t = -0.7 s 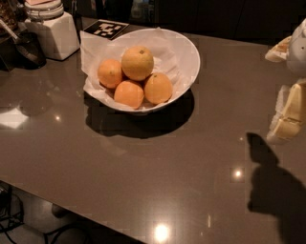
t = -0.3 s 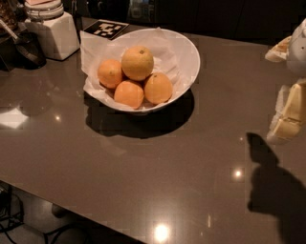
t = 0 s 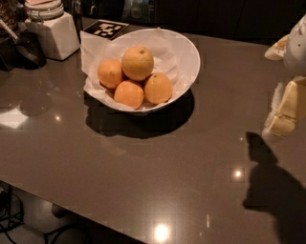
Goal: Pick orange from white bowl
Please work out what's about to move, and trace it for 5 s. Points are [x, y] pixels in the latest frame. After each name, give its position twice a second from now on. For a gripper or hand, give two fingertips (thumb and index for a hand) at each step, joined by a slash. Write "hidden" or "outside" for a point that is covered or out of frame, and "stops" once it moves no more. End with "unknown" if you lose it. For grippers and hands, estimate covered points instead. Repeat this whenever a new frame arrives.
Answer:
robot gripper: [266, 137]/[266, 55] [241, 111]/[249, 48] [228, 104]/[239, 47] [215, 106]/[225, 46] [190, 105]/[196, 41] [178, 102]/[186, 40] [167, 98]/[176, 39] [158, 94]/[168, 38] [153, 88]/[164, 36] [149, 85]/[161, 38] [145, 83]/[156, 41]
human hand: outside [76, 6]/[85, 6] [76, 7]/[82, 12] [76, 8]/[79, 18] outside outside outside outside outside outside outside

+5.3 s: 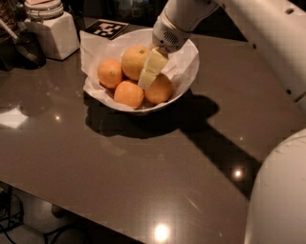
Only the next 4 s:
robot gripper: [142, 87]/[152, 48] [138, 89]/[147, 52] [136, 87]/[145, 53] [135, 84]/[143, 53] [134, 83]/[142, 52] [134, 84]/[143, 51] [135, 84]/[145, 50] [136, 85]/[147, 50] [138, 86]/[149, 49]

